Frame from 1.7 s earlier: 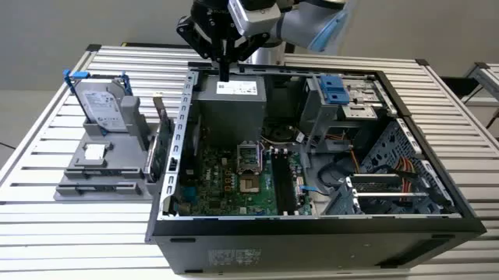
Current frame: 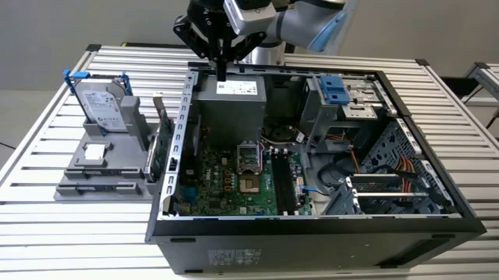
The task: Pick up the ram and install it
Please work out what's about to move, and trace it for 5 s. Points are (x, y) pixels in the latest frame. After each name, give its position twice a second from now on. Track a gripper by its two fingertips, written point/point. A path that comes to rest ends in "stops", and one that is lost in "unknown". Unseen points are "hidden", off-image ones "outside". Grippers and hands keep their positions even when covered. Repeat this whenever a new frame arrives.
gripper: (223, 77)/(223, 77) (220, 77)/(220, 77) (217, 77)/(217, 77) (215, 77)/(215, 77) (212, 77)/(212, 77) (209, 77)/(209, 77) (205, 77)/(205, 77) (200, 76)/(200, 76) (196, 76)/(196, 76) (192, 76)/(192, 76) (188, 76)/(188, 76)

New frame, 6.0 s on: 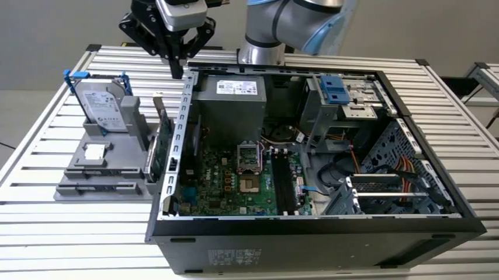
gripper: (179, 75)/(179, 75) (175, 75)/(175, 75) (172, 74)/(172, 74) (167, 74)/(167, 74) (161, 74)/(161, 74) (155, 74)/(155, 74) (149, 74)/(149, 74) (143, 73)/(143, 73) (136, 73)/(136, 73) (130, 73)/(130, 73) (125, 73)/(125, 73)

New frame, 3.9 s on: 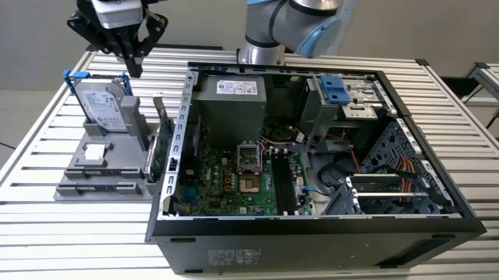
gripper: (138, 73)/(138, 73) (131, 73)/(131, 73) (126, 73)/(126, 73) (119, 73)/(119, 73) (112, 72)/(112, 72) (106, 72)/(106, 72) (99, 72)/(99, 72) (92, 72)/(92, 72) (85, 72)/(85, 72) (80, 71)/(80, 71) (76, 71)/(76, 71)

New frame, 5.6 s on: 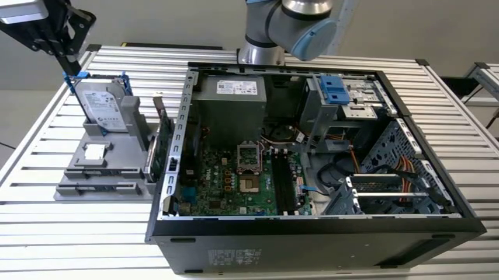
gripper: (74, 71)/(74, 71) (74, 71)/(74, 71) (73, 73)/(73, 73) (71, 76)/(71, 76) (69, 80)/(69, 80) (66, 84)/(66, 84) (64, 88)/(64, 88) (61, 91)/(61, 91) (59, 94)/(59, 94) (58, 97)/(58, 97) (56, 99)/(56, 99)

